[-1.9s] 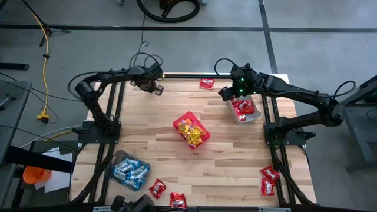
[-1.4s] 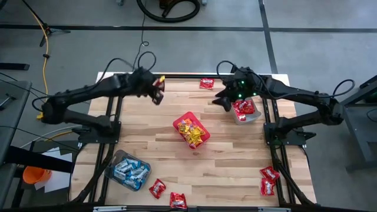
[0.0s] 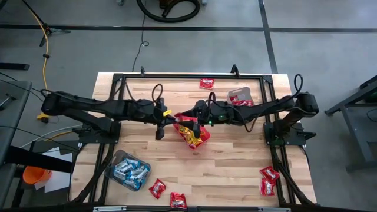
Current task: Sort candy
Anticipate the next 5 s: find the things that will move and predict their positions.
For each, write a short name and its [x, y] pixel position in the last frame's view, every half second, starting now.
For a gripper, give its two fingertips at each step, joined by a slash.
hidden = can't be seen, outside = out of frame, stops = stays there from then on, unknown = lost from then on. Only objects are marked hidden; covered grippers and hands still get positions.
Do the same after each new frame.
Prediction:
red candy packet: [184, 120] [185, 118] [189, 114] [208, 111] [226, 108] [238, 107] [239, 108] stops
robot's left gripper: [177, 121]/[177, 121] [180, 122]/[180, 122] [171, 121]/[171, 125] [160, 116]/[161, 119] [159, 115]/[160, 118] [159, 114]/[160, 117] [159, 114]/[160, 117] [166, 145]/[165, 149] [160, 182]/[158, 188] [162, 182]/[157, 193] [162, 182]/[157, 192]
robot's right gripper: [178, 123]/[181, 115] [180, 124]/[181, 120] [187, 116]/[187, 116] [214, 108]/[214, 108] [230, 109]/[230, 109] [244, 108]/[244, 108] [241, 111]/[248, 107] [228, 116]/[234, 111] [229, 116]/[234, 110] [231, 114]/[236, 108] [231, 114]/[236, 107]

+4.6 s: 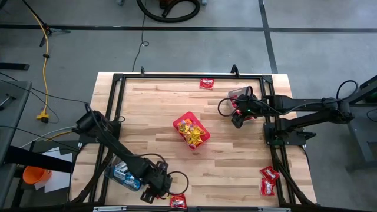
red candy packet: [157, 188] [157, 191] [161, 185] [169, 108] [181, 100] [182, 102] [182, 102] [182, 103] [182, 104] [214, 100] [235, 100]
robot's left gripper: [162, 182]/[157, 192] [163, 182]/[157, 192] [162, 183]/[162, 184] [169, 109]/[169, 109] [182, 99]/[182, 99] [183, 101]/[183, 102] [183, 103]/[183, 103] [183, 104]/[183, 104] [183, 103]/[183, 105] [162, 98]/[165, 105] [157, 100]/[160, 106]
robot's right gripper: [231, 115]/[236, 108] [231, 114]/[236, 107] [230, 116]/[235, 109] [213, 117]/[213, 110] [200, 121]/[201, 113] [183, 114]/[187, 104] [183, 109]/[187, 100] [183, 107]/[186, 101] [185, 105]/[185, 104] [211, 98]/[211, 98] [242, 105]/[242, 105]

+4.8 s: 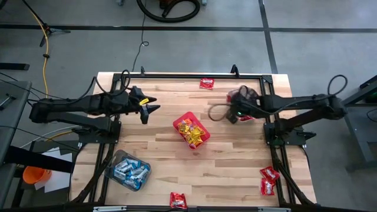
red candy packet: [233, 98] [237, 104] [238, 105] stops
red candy packet: [270, 174] [270, 174] [270, 174] [270, 174] [270, 174] [270, 174] [270, 174] [267, 170] [236, 142] [232, 127] [237, 117]
robot's left gripper: [157, 100]/[160, 106] [158, 100]/[161, 106] [158, 101]/[161, 107] [157, 102]/[160, 108] [156, 103]/[160, 108] [157, 104]/[160, 109] [157, 104]/[160, 109] [157, 105]/[160, 110] [161, 102]/[163, 108] [176, 105]/[177, 111] [180, 115]/[179, 123]
robot's right gripper: [232, 102]/[232, 102] [244, 108]/[244, 108] [243, 114]/[249, 110] [234, 98]/[240, 94] [237, 150]/[242, 147] [263, 175]/[271, 171] [264, 172]/[271, 167] [264, 169]/[265, 168] [235, 137]/[235, 137] [194, 118]/[194, 118] [227, 100]/[227, 100]

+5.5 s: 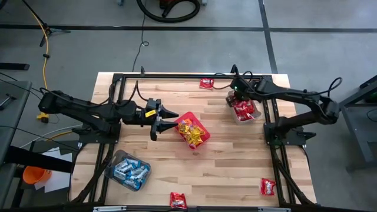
red candy packet: [178, 200] [178, 200] [178, 200] [178, 200] [178, 200] [178, 200] [174, 200] hidden hidden [229, 130] [250, 109]
robot's left gripper: [179, 116]/[178, 124] [179, 116]/[178, 124] [178, 118]/[178, 125] [176, 129]/[175, 135] [169, 136]/[168, 143] [169, 135]/[169, 142] [170, 134]/[169, 141] [170, 134]/[169, 141] [163, 128]/[162, 136] [157, 115]/[157, 122] [162, 102]/[164, 109]
robot's right gripper: [236, 95]/[236, 95] [235, 95]/[242, 92] [207, 116]/[209, 110] [195, 163]/[196, 154] [185, 194]/[187, 183] [185, 205]/[186, 194] [183, 199]/[184, 193] [179, 185]/[179, 185] [200, 159]/[200, 159] [237, 129]/[237, 129] [255, 107]/[255, 107]

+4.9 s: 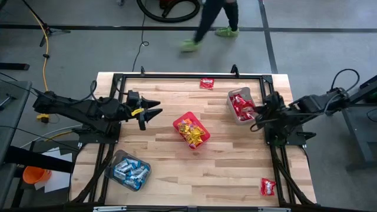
red candy packet: [250, 112] [249, 102] [248, 105] stops
robot's left gripper: [160, 103]/[162, 110] [165, 98]/[168, 105] [166, 100]/[169, 106] [167, 101]/[169, 108] [167, 101]/[169, 108] [167, 103]/[169, 109] stops
robot's right gripper: [253, 109]/[253, 109] [255, 102]/[255, 102] [255, 101]/[255, 101] [248, 102]/[253, 100] [238, 94]/[246, 90] [208, 81]/[216, 80] [202, 82]/[210, 81] [205, 87]/[211, 86] [207, 74]/[207, 74] [208, 64]/[208, 64] [206, 77]/[206, 77]

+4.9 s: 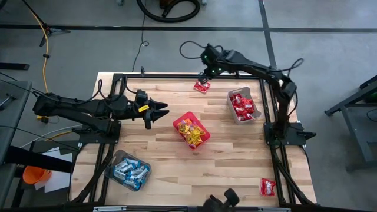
red candy packet: [202, 86] [202, 86] [201, 86] [204, 76] [214, 76] [229, 86] [240, 94] [245, 99] [243, 102] stops
robot's left gripper: [168, 105]/[169, 111] [168, 105]/[169, 111] [168, 105]/[169, 110] [168, 104]/[169, 109] [167, 104]/[169, 109] [167, 104]/[169, 110] [167, 103]/[169, 108] [167, 98]/[169, 103] stops
robot's right gripper: [207, 74]/[207, 74] [204, 87]/[208, 84] [202, 93]/[208, 88] [212, 85]/[212, 85] [214, 69]/[214, 69] [229, 83]/[229, 83] [245, 100]/[245, 100] [253, 107]/[253, 107] [245, 108]/[249, 106] [242, 130]/[248, 127] [252, 162]/[259, 157]

